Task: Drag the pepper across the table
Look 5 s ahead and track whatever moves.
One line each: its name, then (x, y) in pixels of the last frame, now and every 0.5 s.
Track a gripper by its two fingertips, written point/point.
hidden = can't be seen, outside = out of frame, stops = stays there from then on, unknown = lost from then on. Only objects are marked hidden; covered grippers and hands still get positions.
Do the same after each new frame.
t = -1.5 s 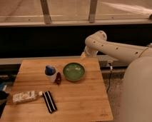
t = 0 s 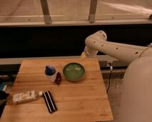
robot's right gripper: (81, 59)/(92, 56) (81, 59)/(92, 56) (76, 62)/(87, 58) (63, 70)/(74, 64) (62, 71)/(73, 64) (57, 76)/(68, 69) (53, 82)/(63, 74) (47, 90)/(58, 81) (47, 89)/(57, 80) (50, 87)/(60, 80) (51, 85)/(60, 79)

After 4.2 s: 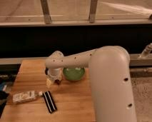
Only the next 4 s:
dark red pepper: (58, 79) (59, 79) (58, 79) (57, 80) (60, 80) (65, 81) (72, 82) (80, 84) (87, 85)
white cup with blue packet: (51, 74) (51, 73) (50, 72) (49, 71) (48, 71) stops
green bowl: (74, 72) (74, 72) (74, 72) (74, 72) (75, 71) (76, 71) (78, 70) (78, 70) (79, 69)
robot's right gripper: (48, 88)/(58, 80) (50, 86)/(60, 79) (51, 85)/(60, 78) (51, 84)/(60, 78) (55, 82)/(58, 80) (61, 81)/(62, 81) (71, 83)/(71, 83) (79, 86)/(79, 85) (86, 85)/(87, 84)

